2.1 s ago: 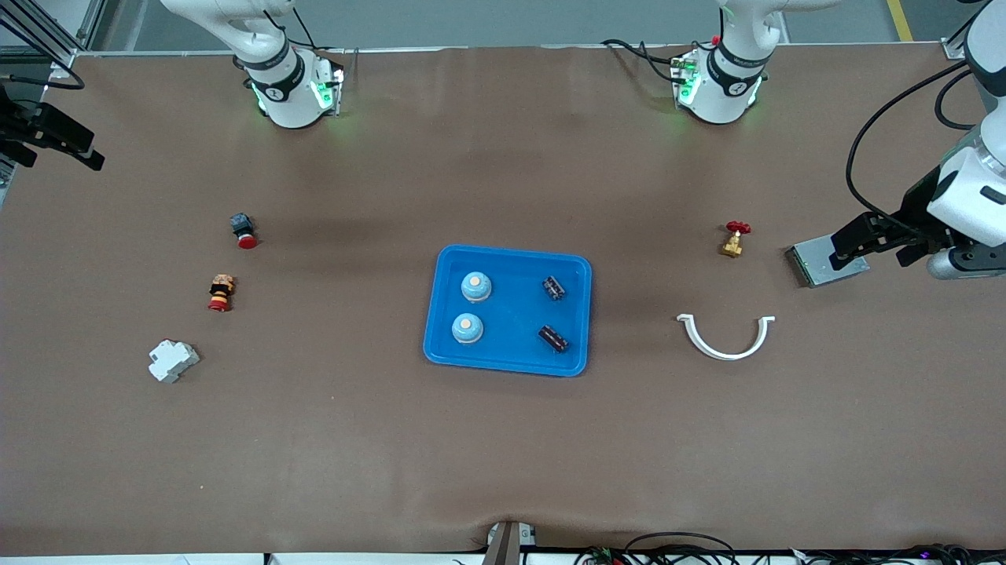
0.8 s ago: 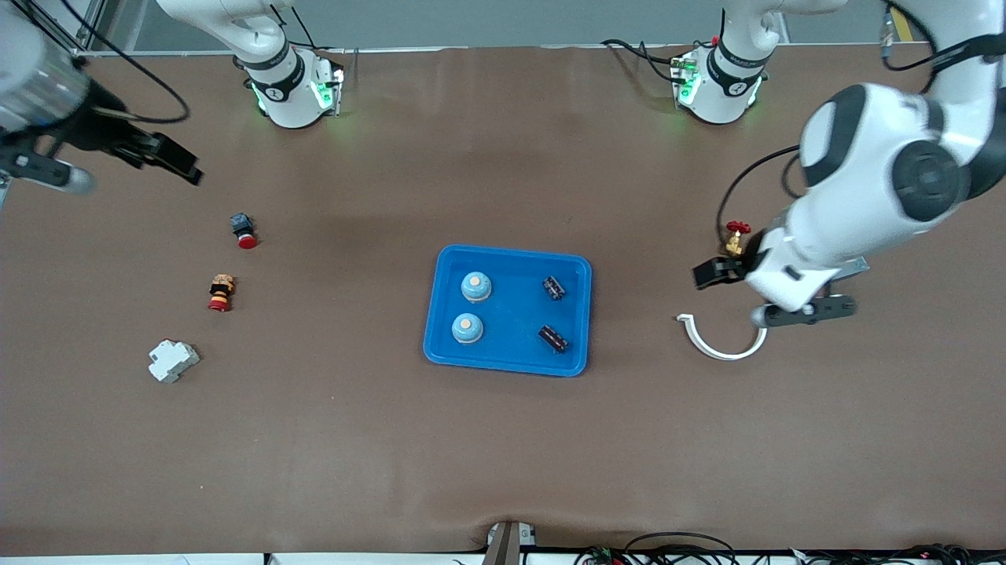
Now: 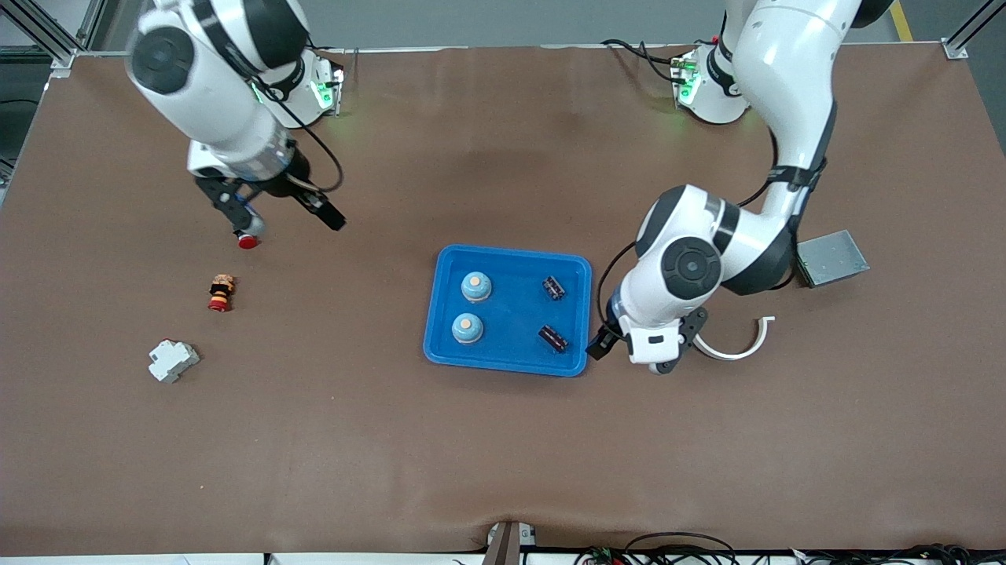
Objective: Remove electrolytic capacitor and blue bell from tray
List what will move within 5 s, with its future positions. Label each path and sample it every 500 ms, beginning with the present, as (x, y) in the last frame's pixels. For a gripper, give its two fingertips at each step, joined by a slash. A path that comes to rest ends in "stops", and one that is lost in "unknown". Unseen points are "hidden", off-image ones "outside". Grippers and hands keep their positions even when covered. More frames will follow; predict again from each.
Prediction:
robot's left gripper: (594, 347)/(621, 310) (560, 358)/(579, 321) (543, 362)/(563, 327) (544, 363)/(565, 329) (535, 360)/(557, 328) (535, 363)/(558, 332) (541, 361)/(554, 343) (543, 360)/(552, 349) (553, 360)/(561, 349) (581, 350)/(590, 338) (604, 325)/(616, 316)
robot's right gripper: (310, 196)/(343, 226) (381, 238)/(403, 273) (416, 269)/(434, 305) (433, 281)/(449, 318) (444, 277)/(460, 313) (454, 274)/(468, 309) (457, 277)/(472, 312) (461, 274)/(476, 309) (468, 285)/(476, 305) (470, 280)/(480, 304) (479, 269)/(492, 304)

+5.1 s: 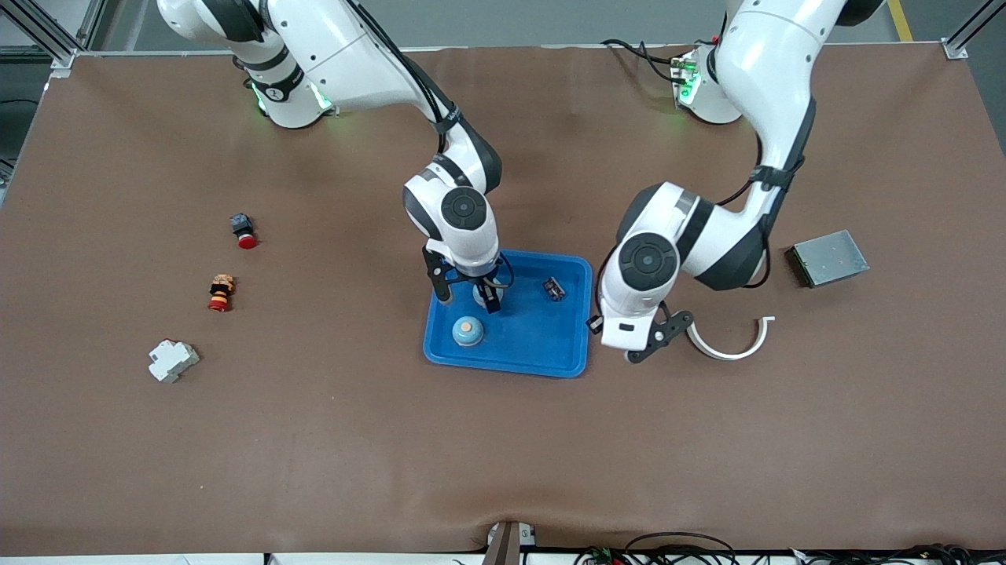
blue bell: (487, 293) (489, 295) (474, 299) (423, 271) (383, 259) (352, 261) (323, 266) (315, 274) (315, 277) hidden hidden
robot's left gripper: (610, 321)/(623, 311) (669, 307)/(685, 301) (717, 302)/(733, 299) (740, 309)/(756, 308) (719, 307)/(734, 306) (711, 309)/(726, 308) (708, 308)/(723, 307) (704, 308)/(728, 308) (694, 310)/(737, 308) (609, 290)/(653, 278) (555, 293)/(589, 267)
robot's right gripper: (479, 272)/(492, 305) (483, 285)/(492, 309) (466, 287)/(478, 312) (417, 263)/(433, 285) (373, 247)/(392, 266) (331, 258)/(351, 275) (309, 262)/(329, 278) (302, 271)/(320, 287) (296, 268)/(320, 290) (315, 267)/(340, 297) (361, 276)/(380, 312)

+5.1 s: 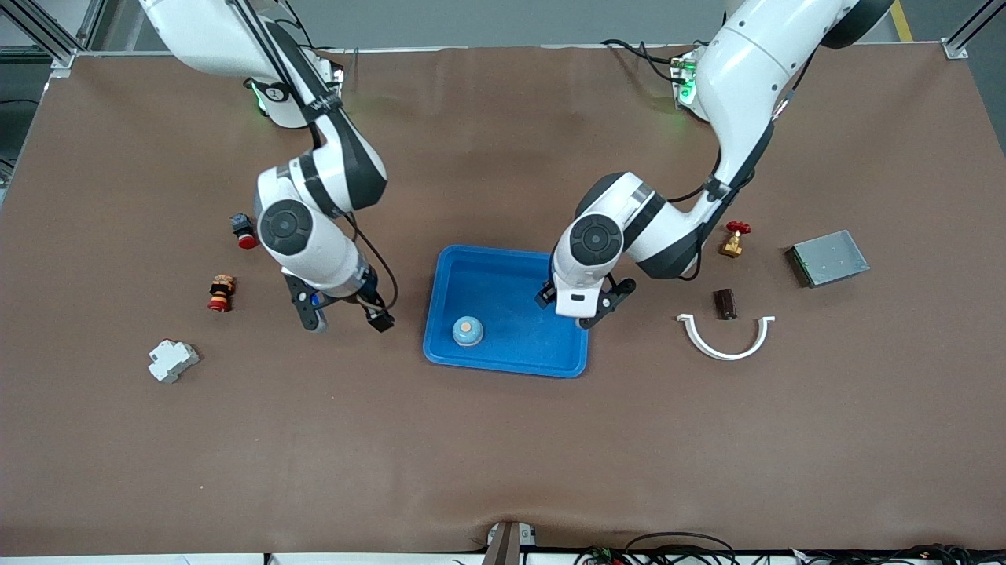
blue bell: (467, 331) (467, 331) (467, 331) (468, 330) (468, 330) (468, 329) (468, 329) (465, 328) (450, 324) (421, 307) (399, 285)
robot's left gripper: (550, 297)/(582, 270) (541, 313)/(567, 282) (539, 323)/(563, 292) (533, 322)/(557, 292) (533, 324)/(557, 293) (538, 317)/(549, 303) (543, 314)/(544, 313) (544, 319)/(546, 316) (536, 327)/(552, 298) (526, 312)/(527, 271) (544, 303)/(540, 264)
robot's right gripper: (370, 282)/(388, 319) (414, 302)/(427, 342) (432, 310)/(444, 350) (453, 304)/(465, 342) (455, 305)/(467, 343) (456, 315)/(464, 340) (455, 318)/(463, 343) (455, 320)/(463, 345) (435, 312)/(446, 338) (401, 296)/(414, 318) (385, 280)/(398, 299)

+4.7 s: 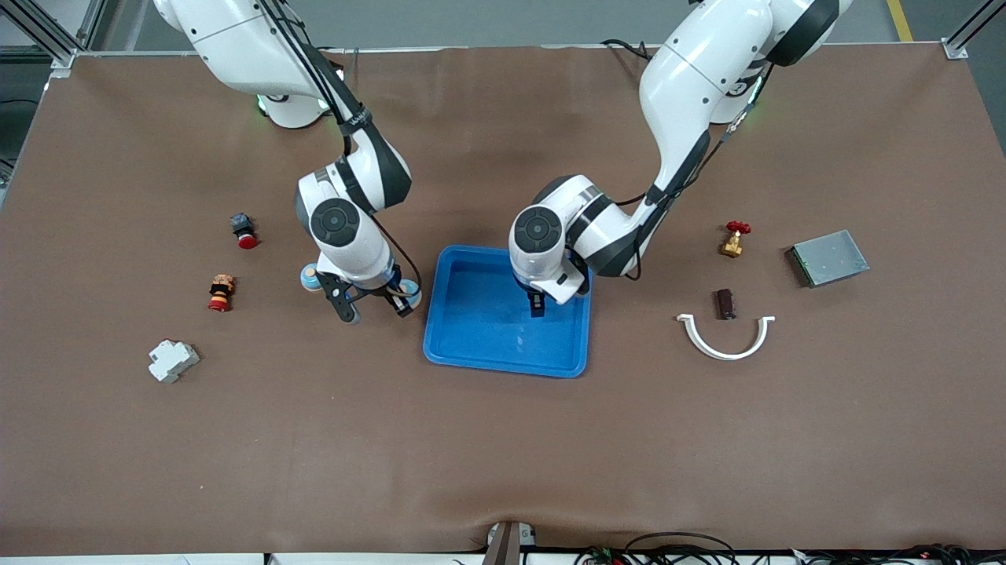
blue bell: (406, 293) (393, 278) (385, 273) (374, 273) stops
robot's left gripper: (536, 306)/(533, 267) (545, 302)/(541, 264) (546, 303)/(543, 265) (544, 301)/(542, 263) (541, 291)/(540, 274) (538, 289)/(538, 275) (541, 288)/(546, 274) (620, 311)/(631, 298) (733, 344)/(748, 334) (769, 378)/(785, 373) (713, 381)/(729, 378)
robot's right gripper: (391, 288)/(405, 308) (378, 273)/(392, 292) (369, 269)/(384, 286) (359, 270)/(374, 287) (355, 267)/(375, 290) (350, 261)/(373, 288) (337, 256)/(361, 284) (334, 253)/(359, 282) (333, 257)/(360, 286) (313, 264)/(349, 287) (239, 253)/(283, 269)

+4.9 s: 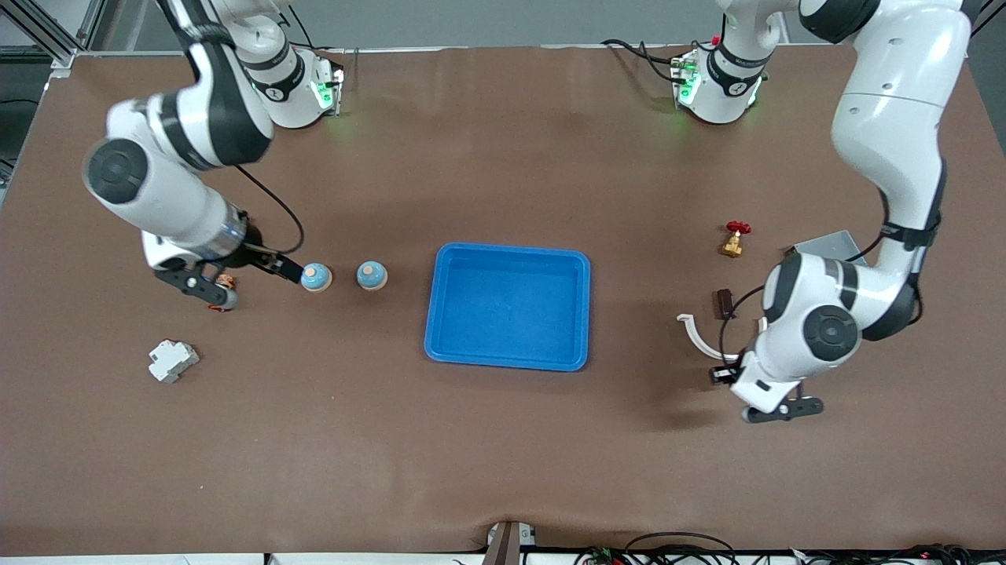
robot's left gripper: (728, 380)/(744, 377) (717, 386)/(733, 384) (719, 390)/(736, 387) (720, 395)/(736, 392) (731, 399)/(747, 396) (717, 399)/(745, 393) (720, 395)/(762, 386) (778, 372)/(826, 367) (866, 330)/(922, 325) (878, 305)/(936, 300) (852, 296)/(914, 295)
robot's right gripper: (259, 261)/(301, 280) (154, 227)/(204, 234) (91, 190)/(146, 196) (41, 162)/(101, 165) (28, 155)/(88, 158) stops

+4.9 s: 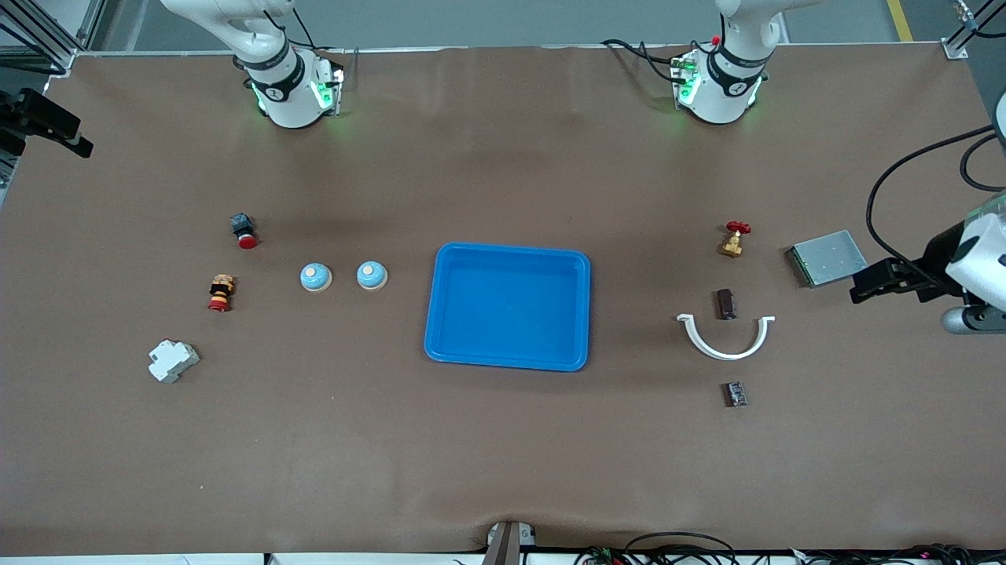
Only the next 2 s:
robot's left gripper: (855, 298)/(916, 296) (849, 279)/(915, 278) (850, 278)/(914, 275) (844, 277)/(909, 276) (837, 281)/(900, 279)

